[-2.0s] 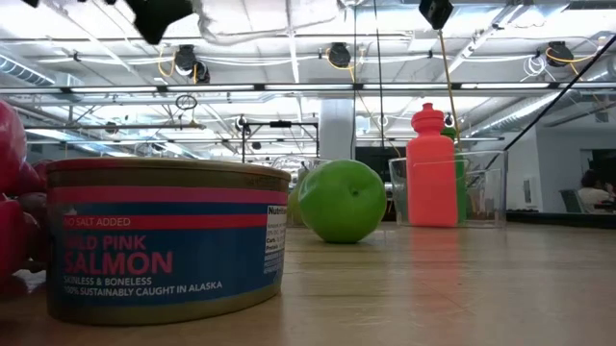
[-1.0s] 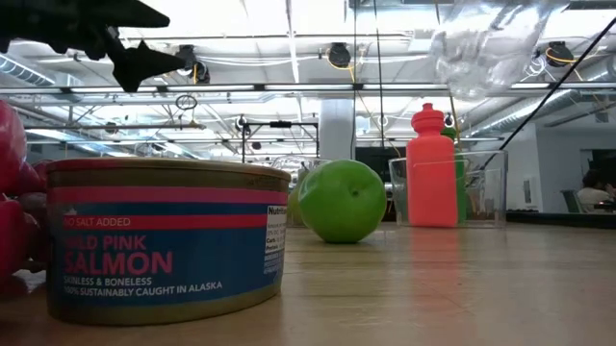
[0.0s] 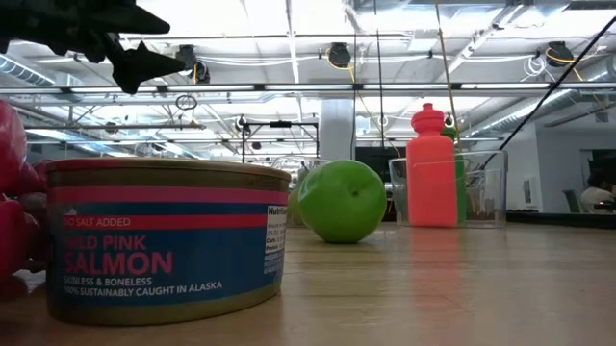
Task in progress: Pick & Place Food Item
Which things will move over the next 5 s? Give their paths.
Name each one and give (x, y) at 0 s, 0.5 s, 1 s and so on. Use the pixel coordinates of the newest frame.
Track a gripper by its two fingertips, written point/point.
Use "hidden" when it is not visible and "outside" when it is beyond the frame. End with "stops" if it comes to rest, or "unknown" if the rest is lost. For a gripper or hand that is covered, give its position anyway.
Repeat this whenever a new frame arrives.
clear plastic bottle: (387, 6) (472, 4) (534, 53) (462, 25) (468, 41) (481, 64) (490, 102) (476, 130) (458, 136) (439, 142) (428, 147)
red water bottle: (431, 170) (431, 170) (431, 170) (431, 170) (431, 170) (425, 172) (412, 176) stops
green water bottle: (449, 178) (449, 178) (449, 178) (449, 178) (449, 178) (448, 177) (446, 175) (446, 176) (450, 180) (454, 185) (457, 187)
clear plastic bin: (449, 189) (449, 189) (449, 189) (449, 189) (449, 189) (448, 189) (443, 189) (437, 189) (434, 189) (431, 189) (429, 189)
robot's right gripper: outside outside outside outside outside outside/(540, 5) (541, 21)/(536, 27) (505, 60)/(501, 64) (498, 82)/(493, 87) (483, 70)/(477, 74) (474, 81)/(467, 87)

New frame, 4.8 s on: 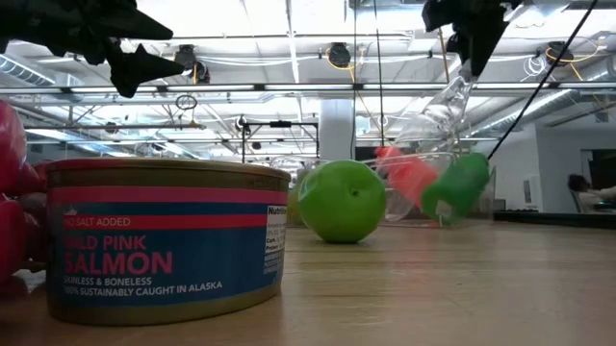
clear plastic bottle: (428, 146) (428, 148) (429, 148) (429, 148) (429, 148) (434, 148) (443, 149) (449, 150) stops
robot's left gripper: (184, 66)/(172, 33) (183, 72)/(171, 40) (183, 70)/(171, 38) (222, 71)/(217, 45) (263, 37)/(263, 36) (290, 47)/(290, 44) (290, 46)/(290, 43) (290, 50)/(290, 49) (312, 99)/(312, 99) (387, 86)/(389, 83) (409, 41)/(420, 39)
robot's right gripper: (476, 77)/(470, 83) (475, 79)/(466, 87) (456, 32)/(455, 43) (452, 0)/(451, 11) outside (495, 54)/(496, 56) (497, 86)/(508, 102) (480, 60)/(488, 76) (445, 22)/(448, 37) (453, 13)/(455, 28) (477, 26)/(479, 34)

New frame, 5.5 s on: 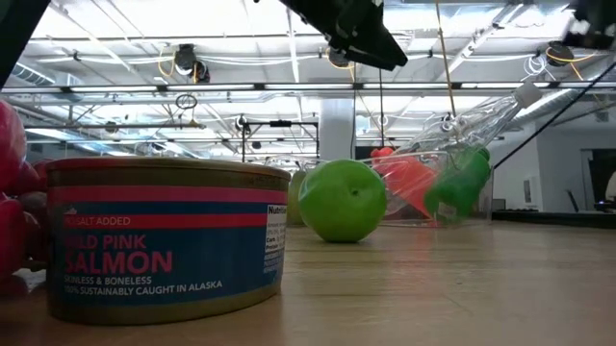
clear plastic bottle: (449, 150) (449, 150) (449, 150) (449, 150) (445, 149) (441, 147) (437, 146) (435, 134) (431, 118) (436, 129) (429, 135)
red water bottle: (410, 184) (410, 184) (410, 184) (410, 184) (410, 184) (410, 184) (410, 185) (410, 183) (410, 181) (405, 193) (401, 201)
clear plastic bin: (427, 189) (427, 189) (427, 189) (427, 189) (427, 189) (427, 189) (427, 189) (427, 189) (426, 189) (416, 189) (411, 188)
robot's left gripper: (396, 63)/(407, 59) (396, 63)/(406, 59) (393, 66)/(403, 64) (392, 69)/(401, 66) (386, 79)/(394, 75) (382, 85)/(390, 79) (383, 86)/(390, 78) (378, 92)/(384, 84) (373, 96)/(380, 88) (374, 96)/(380, 88) (368, 102)/(373, 94)
robot's right gripper: (588, 29)/(588, 29) (567, 123)/(567, 123) (527, 158)/(527, 158) (504, 143)/(506, 146) (491, 108)/(500, 118) (474, 69)/(482, 76) (469, 77)/(477, 81) (468, 57)/(475, 61) (470, 34)/(476, 39) (457, 43)/(460, 49) (440, 62)/(443, 66)

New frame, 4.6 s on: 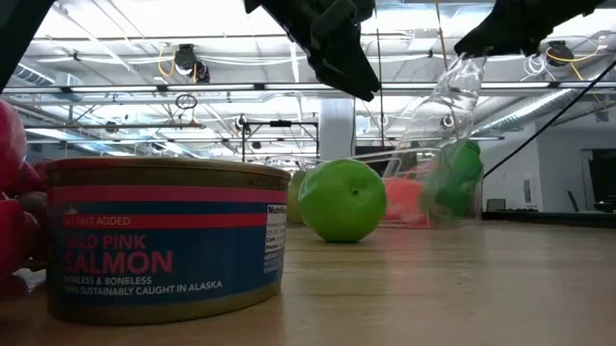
clear plastic bottle: (438, 135) (426, 136) (416, 137) (406, 137) (399, 137) (401, 137) (407, 137) stops
robot's left gripper: (373, 97)/(379, 89) (367, 103)/(371, 95) (364, 106)/(367, 98) (364, 106)/(367, 98) (364, 106)/(367, 98) (362, 108)/(365, 100) (360, 109)/(363, 101) (360, 109)/(363, 101) (359, 110)/(362, 102) (358, 111)/(360, 103) (348, 79)/(342, 63)
robot's right gripper: (455, 50)/(459, 55) (436, 64)/(440, 68) (421, 73)/(424, 78) (408, 95)/(410, 101) (399, 113)/(401, 117) (394, 112)/(396, 117) (389, 91)/(394, 103) (377, 73)/(382, 93) (376, 61)/(382, 86) (414, 62)/(418, 89) (471, 20)/(477, 49)

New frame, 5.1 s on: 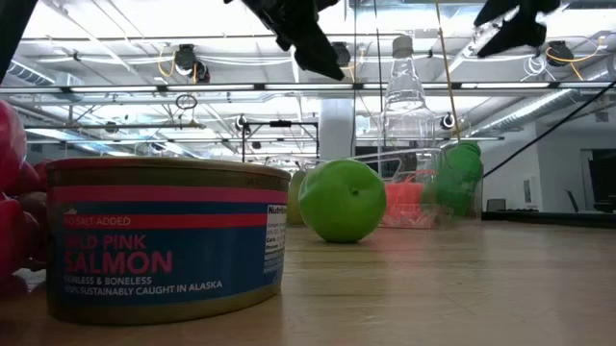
clear plastic bottle: (408, 137) (408, 137) (408, 137) (408, 137) (408, 137) (408, 137) (410, 134) (419, 130) (424, 127) (431, 139) (436, 144)
red water bottle: (400, 202) (400, 202) (400, 202) (400, 202) (400, 202) (400, 202) (404, 200) (423, 200) (437, 198) (449, 200) (459, 198)
green water bottle: (452, 182) (452, 182) (452, 182) (452, 182) (452, 182) (452, 182) (457, 182) (485, 182) (504, 179) (520, 181) (536, 179)
clear plastic bin: (411, 188) (411, 188) (411, 188) (411, 188) (411, 188) (411, 188) (416, 188) (444, 187) (463, 183) (473, 182) (485, 180)
robot's left gripper: (342, 78)/(335, 63) (310, 100)/(294, 86) (296, 56)/(275, 29) (237, 45)/(229, 21) (223, 63)/(213, 40) (223, 62)/(212, 38) (223, 62)/(212, 37) (223, 61)/(212, 35) (223, 53)/(210, 22) (229, 45)/(211, 9) (245, 58)/(230, 21)
robot's right gripper: (471, 29)/(477, 57) (469, 100)/(463, 110) (470, 143)/(464, 141) (464, 150)/(455, 141) (458, 174)/(448, 165) (455, 187)/(443, 177) (450, 190)/(443, 185) (452, 179)/(450, 178) (464, 174)/(463, 174) (512, 175)/(512, 175) (560, 177)/(559, 177)

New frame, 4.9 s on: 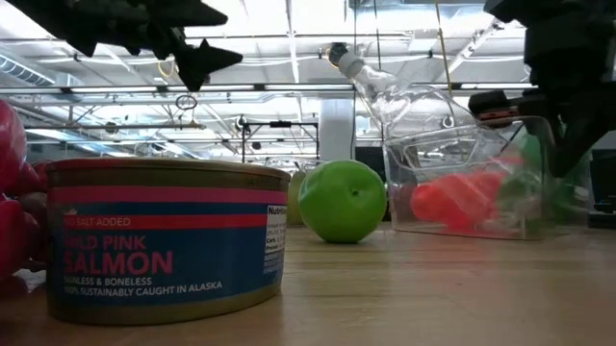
clear plastic bottle: (436, 143) (434, 148) (434, 149) (434, 149) (434, 149) (434, 149) (434, 149) (427, 149) (418, 149) (407, 150) (404, 151)
red water bottle: (459, 198) (460, 196) (460, 196) (460, 196) (460, 196) (460, 196) (460, 196) (450, 196) (438, 197) (425, 197) (420, 197)
green water bottle: (535, 180) (543, 178) (544, 178) (544, 178) (544, 178) (544, 178) (544, 178) (522, 178) (497, 179) (476, 181) (471, 182)
clear plastic bin: (485, 180) (483, 179) (482, 179) (482, 179) (482, 179) (482, 179) (482, 179) (465, 180) (448, 181) (434, 182) (427, 183)
robot's left gripper: (244, 56)/(228, 19) (248, 61)/(234, 25) (249, 74)/(234, 42) (286, 112)/(283, 106) (335, 151)/(335, 150) (345, 162)/(345, 162) (349, 158)/(349, 158) (350, 157)/(350, 156) (350, 156)/(350, 156) (351, 155)/(352, 154) (345, 156)/(346, 156)
robot's right gripper: (561, 179)/(560, 179) (548, 167)/(538, 167) (524, 77)/(502, 86) outside outside outside (577, 182)/(577, 182) (561, 206)/(561, 206) (537, 199)/(537, 199) (520, 195)/(520, 195) (513, 191)/(513, 191)

